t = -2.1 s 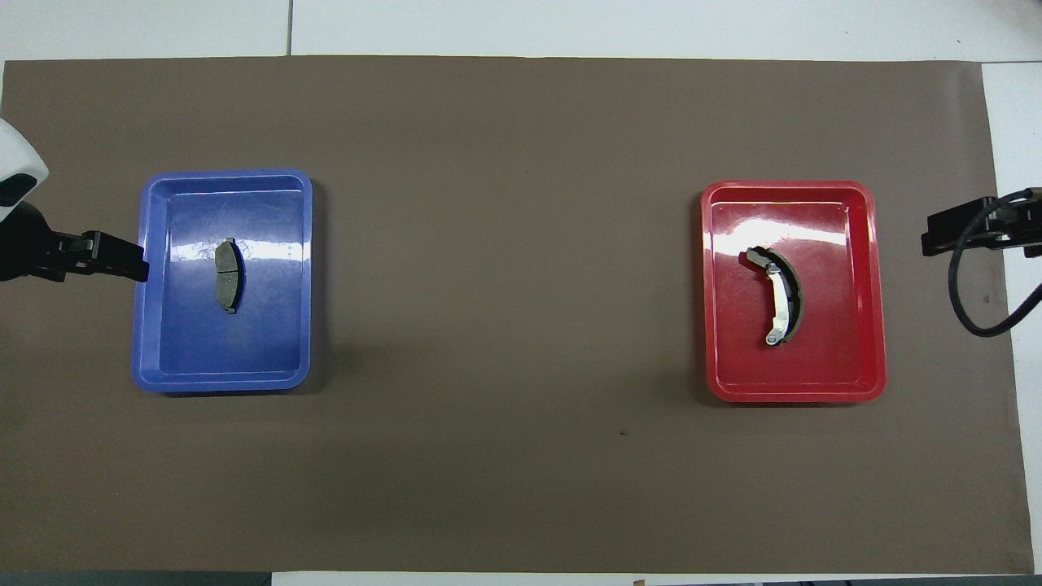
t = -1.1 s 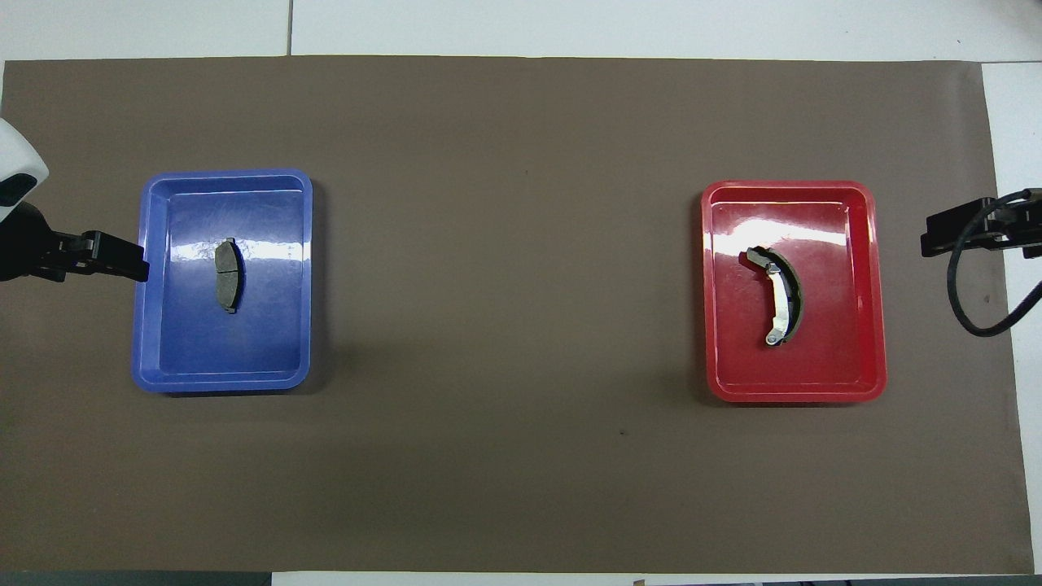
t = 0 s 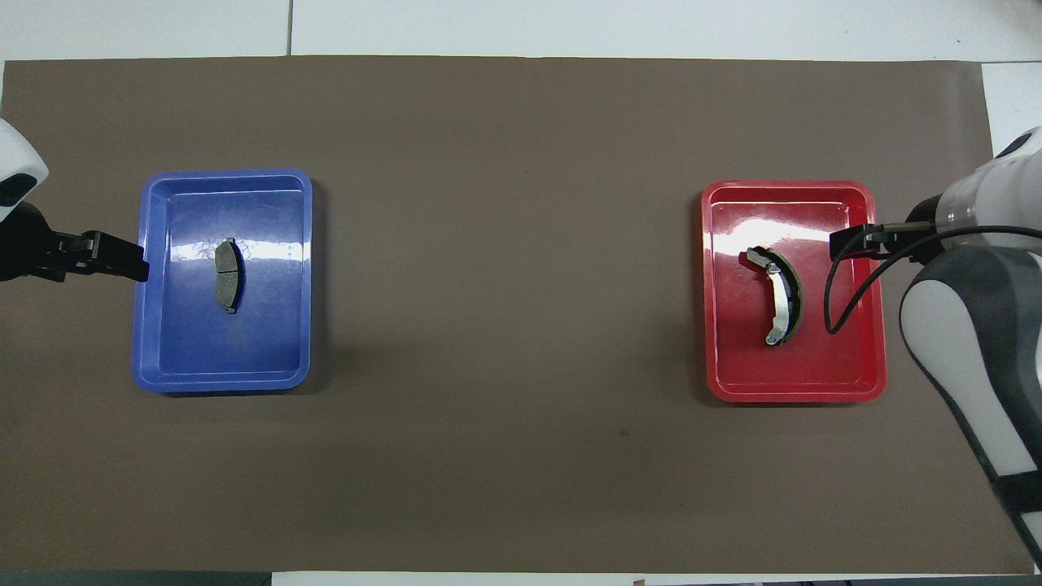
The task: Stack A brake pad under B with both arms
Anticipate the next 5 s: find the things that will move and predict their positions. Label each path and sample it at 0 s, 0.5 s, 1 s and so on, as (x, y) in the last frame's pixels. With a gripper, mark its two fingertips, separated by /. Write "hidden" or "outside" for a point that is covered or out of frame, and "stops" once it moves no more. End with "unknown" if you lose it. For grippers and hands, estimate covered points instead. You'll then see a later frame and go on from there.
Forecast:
small dark brake pad: (228, 275) (228, 275) (228, 275) (228, 275) (228, 275) (228, 273) (237, 233) (404, 265) (467, 285) (480, 288) (480, 288)
curved silver and black brake shoe: (780, 293) (780, 293) (780, 293) (780, 293) (782, 290) (783, 286) (788, 279) (802, 250) (746, 251) (684, 259) (607, 267)
robot's left gripper: (138, 269)/(58, 271) (139, 270)/(59, 271) (162, 254)/(88, 254) (222, 245)/(160, 245) (251, 268)/(196, 268) (237, 279)/(214, 278) (241, 240)/(216, 237) (411, 266)/(386, 260) (487, 287)/(463, 283) (491, 292)/(467, 288) (473, 270)/(413, 264)
robot's right gripper: (903, 253)/(831, 253) (837, 285)/(778, 285) (820, 288)/(764, 292) (808, 290)/(766, 293) (796, 288)/(771, 290) (797, 284)/(772, 286) (800, 278)/(774, 280) (819, 249)/(792, 251) (759, 246)/(731, 249) (700, 262)/(672, 264) (646, 270)/(619, 270)

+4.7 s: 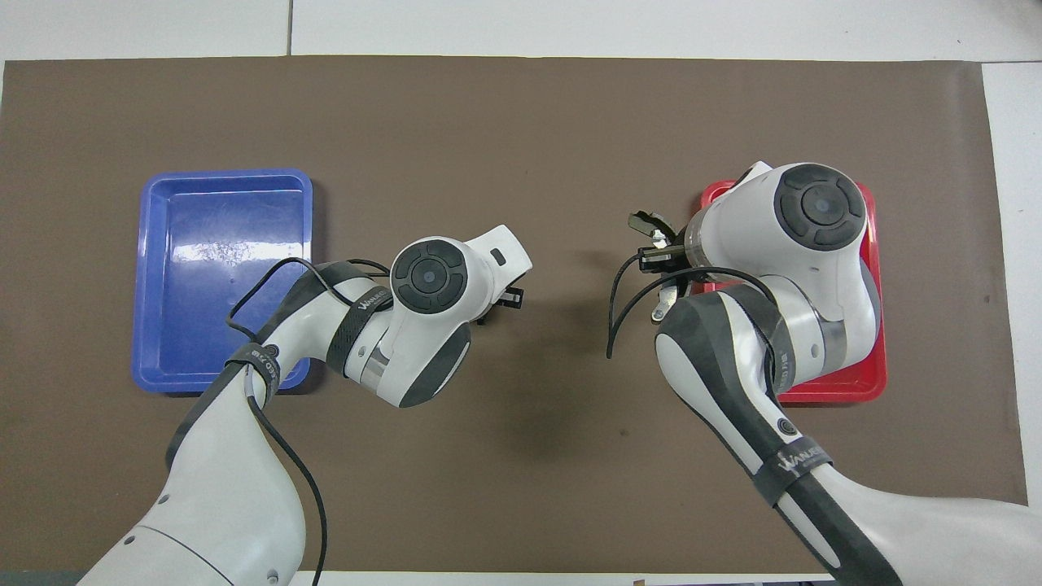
curved silver and black brake shoe: (664, 264) (574, 268) (509, 278) (486, 282) stops
robot's left gripper: (495, 291)/(462, 286) (416, 253)/(352, 251) (230, 249)/(161, 239) (151, 274)/(73, 263) (137, 280)/(58, 271) stops
robot's right gripper: (684, 263)/(656, 265) (603, 273)/(576, 272) (523, 275)/(497, 271) (507, 287)/(482, 284) (513, 286)/(488, 284) (511, 284)/(486, 283) (505, 286)/(479, 284) (505, 286)/(479, 285) (520, 288)/(466, 285) (581, 240)/(519, 233) (781, 175)/(708, 167)

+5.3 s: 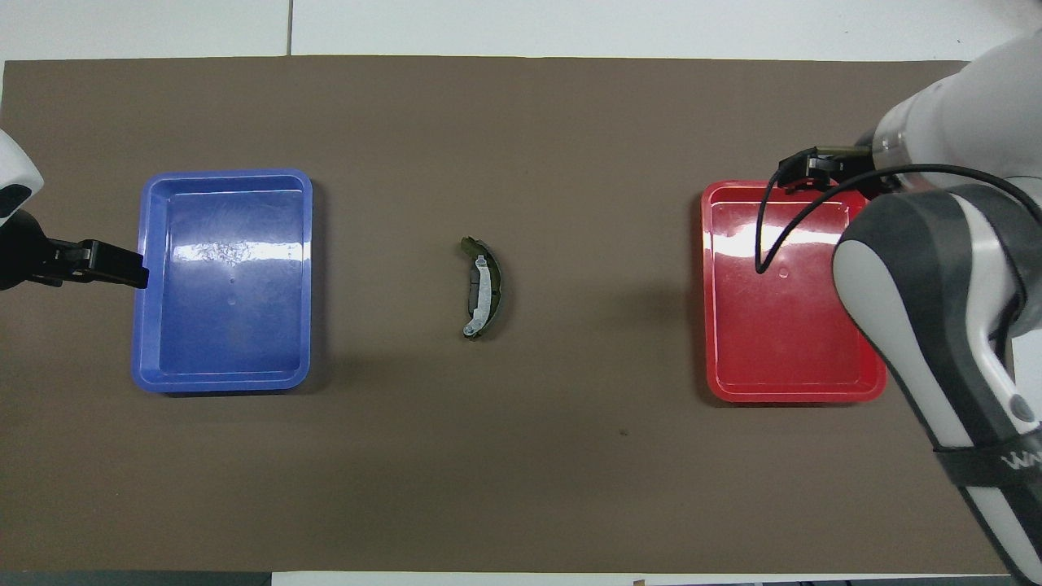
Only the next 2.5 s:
robot's right gripper: (874, 192)/(794, 186) (993, 252)/(905, 244) (1011, 245)/(915, 239) (995, 230)/(898, 227) (1014, 232)/(914, 231) (1016, 232)/(917, 237)

